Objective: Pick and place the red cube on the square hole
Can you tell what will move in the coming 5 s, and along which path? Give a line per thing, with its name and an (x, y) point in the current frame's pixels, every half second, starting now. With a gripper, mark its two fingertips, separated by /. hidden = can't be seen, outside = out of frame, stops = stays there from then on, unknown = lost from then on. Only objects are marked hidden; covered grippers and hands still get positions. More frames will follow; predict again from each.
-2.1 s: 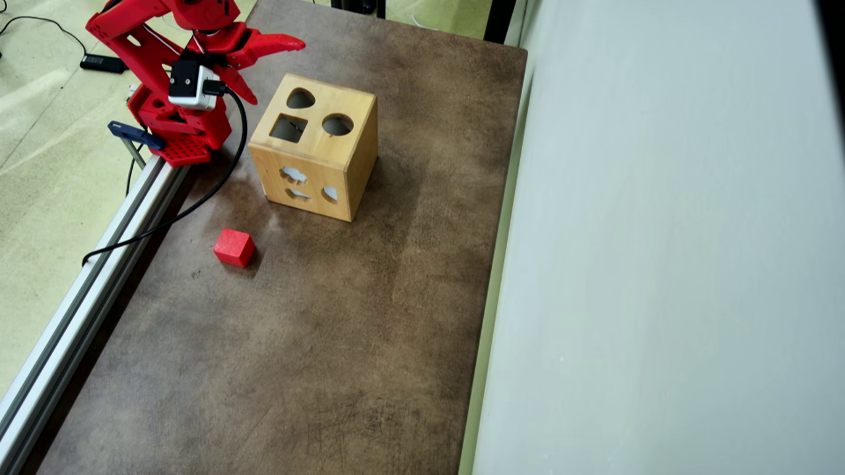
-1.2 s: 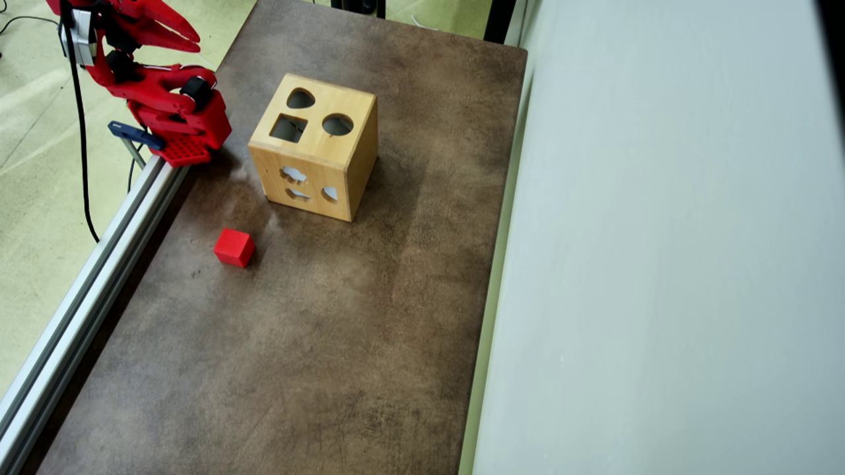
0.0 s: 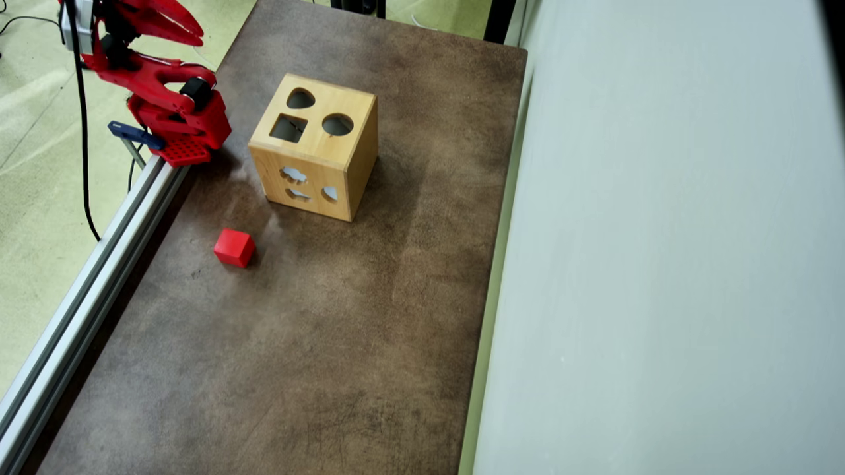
gripper: (213, 48)/(212, 51) (212, 30)/(211, 33) (208, 103)/(205, 104) (213, 147)/(209, 146) (221, 164)/(216, 162) (227, 176)/(222, 175) (217, 178)/(212, 177) (215, 199)/(210, 198) (215, 200)/(210, 198) (211, 202)/(179, 190) (211, 202)/(157, 181)

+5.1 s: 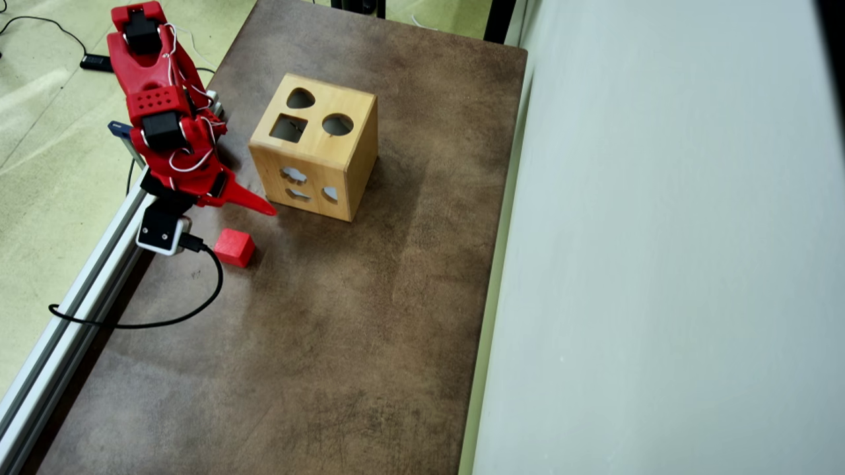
red cube: (235, 248) (235, 248) (235, 248) (235, 248) (235, 248) (235, 248) (235, 248) (233, 249) (220, 252) (199, 243) (178, 234)
gripper: (214, 206)/(159, 184) (220, 214)/(165, 190) (226, 226)/(171, 205) (218, 228)/(162, 212) (224, 242)/(169, 227) (230, 241)/(177, 228) (230, 242)/(209, 236) (230, 241)/(211, 237) (219, 246)/(200, 240) (191, 252)/(173, 244) (179, 233)/(163, 222)

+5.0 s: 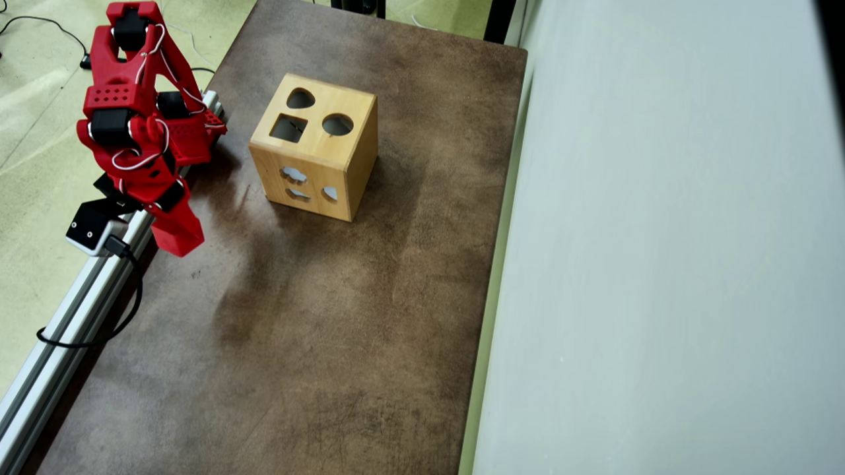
red cube: (178, 234) (179, 205) (189, 190) (219, 160) (255, 125) (272, 120) (282, 115) stops
gripper: (179, 233)/(163, 222) (182, 199)/(164, 188) (179, 185)/(161, 177) (224, 167)/(208, 160) (255, 128)/(238, 127) (272, 120)/(254, 117) (281, 109)/(263, 106) stops

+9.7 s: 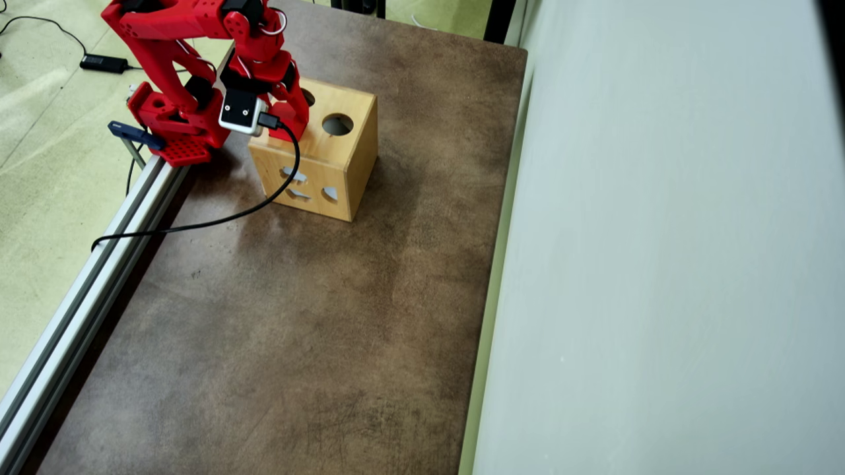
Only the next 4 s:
gripper: (275, 124)/(257, 117) (270, 129)/(238, 114) (270, 121)/(194, 82) (270, 121)/(194, 82) (270, 121)/(194, 82) (266, 112)/(192, 81) (266, 112)/(191, 81) (260, 103)/(189, 81) (260, 103)/(189, 81)

